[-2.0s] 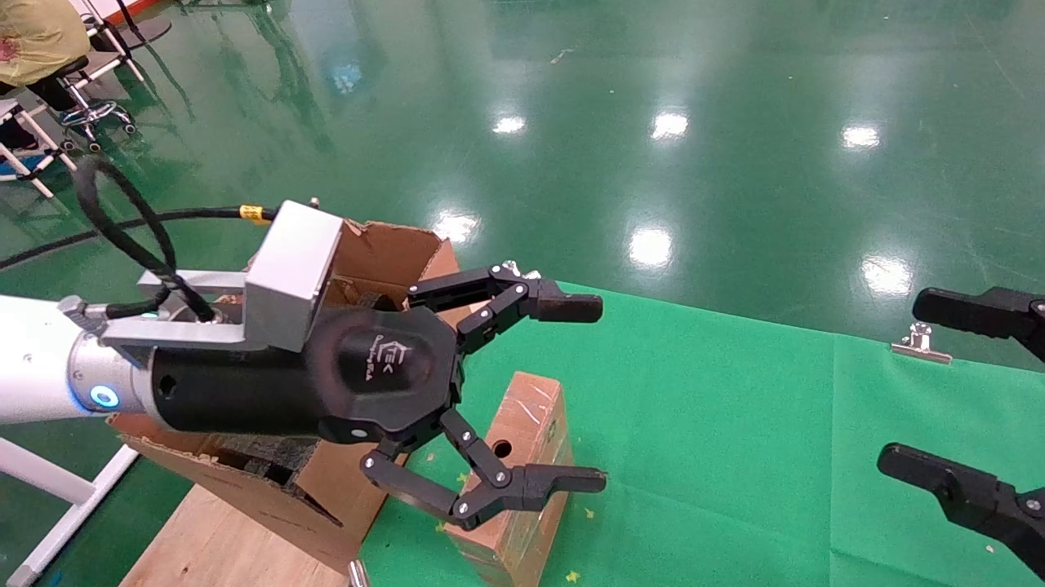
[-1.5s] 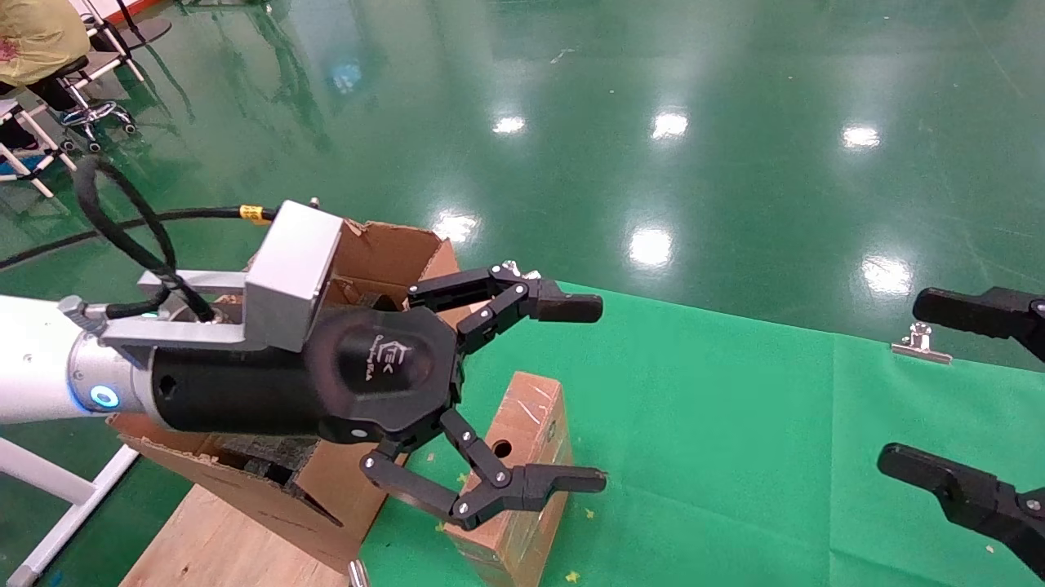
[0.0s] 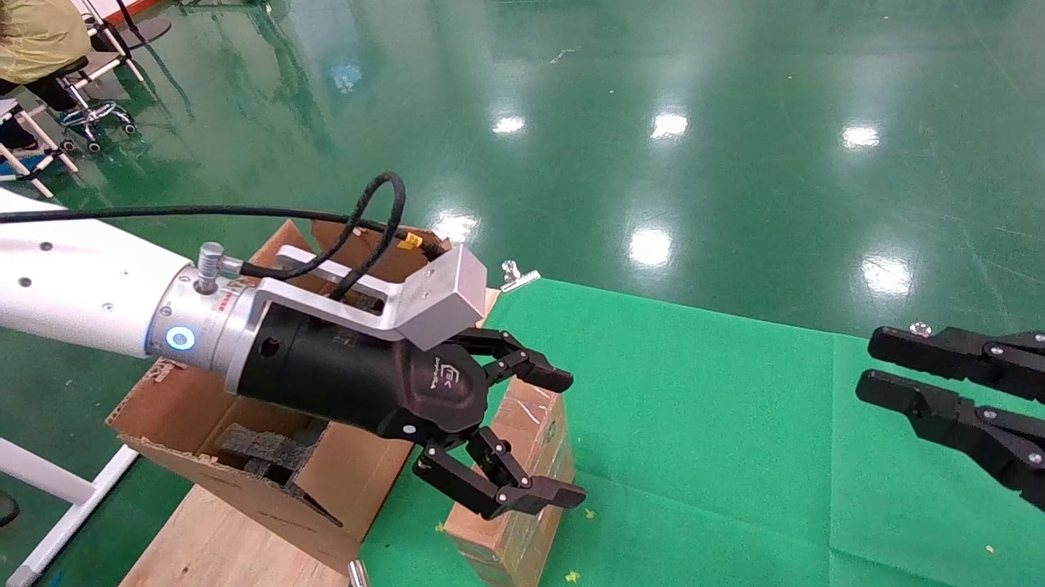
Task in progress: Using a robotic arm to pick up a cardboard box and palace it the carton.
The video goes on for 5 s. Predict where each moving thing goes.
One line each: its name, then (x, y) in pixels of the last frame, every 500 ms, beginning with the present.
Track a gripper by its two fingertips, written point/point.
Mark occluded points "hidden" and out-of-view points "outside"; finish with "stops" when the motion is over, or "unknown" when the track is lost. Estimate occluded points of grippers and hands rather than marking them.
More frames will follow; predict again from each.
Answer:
small taped cardboard box: (513, 483) (513, 483) (513, 483) (513, 483) (513, 483) (513, 483) (515, 485) (525, 472) (509, 379) (378, 331) (247, 283)
robot's left gripper: (572, 517)/(569, 417) (566, 467)/(540, 397) (552, 479)/(512, 420) (559, 507)/(513, 449) (567, 513)/(517, 455) (567, 514)/(518, 458) (563, 510)/(523, 465) (555, 495)/(537, 474) (531, 315)/(520, 307) (350, 152)/(340, 147) (242, 235)/(232, 231)

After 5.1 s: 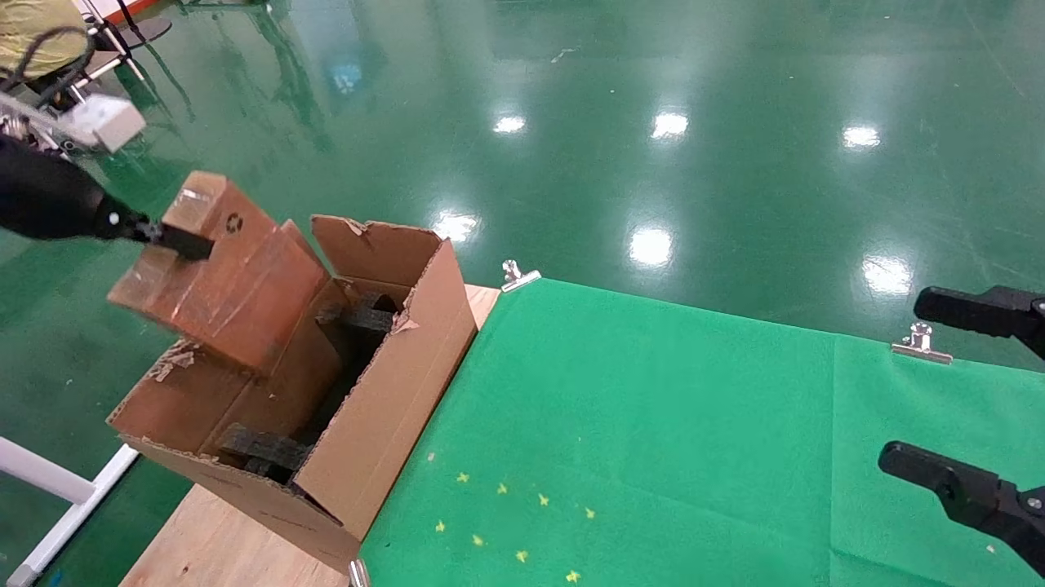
small taped cardboard box: (220, 274) (230, 320) (233, 320) (238, 324) (242, 347) (251, 369) (268, 378) (274, 382) (280, 386) (286, 390) (305, 401)
robot's left gripper: (236, 252)/(227, 248) (230, 298)/(220, 293) (232, 300)/(223, 296) (234, 310)/(226, 306) (236, 333)/(227, 328) (253, 356)/(244, 351) (278, 372)/(270, 368) (295, 387)/(287, 384) (296, 390)/(287, 386) (292, 388)/(272, 379) (305, 351)/(267, 335)

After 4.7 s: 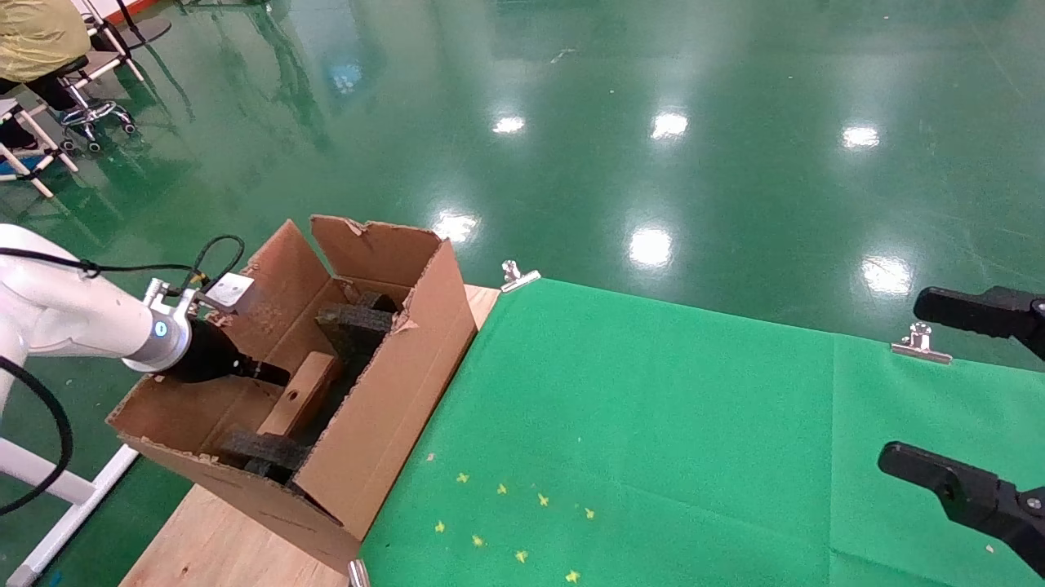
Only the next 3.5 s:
robot's left gripper: (295, 382)/(267, 370) (318, 310)/(274, 296) (390, 229)/(349, 231) (422, 220)/(386, 227) (480, 252)/(449, 239) (536, 302)/(513, 260) (575, 378)/(563, 293) (596, 499)/(600, 354)

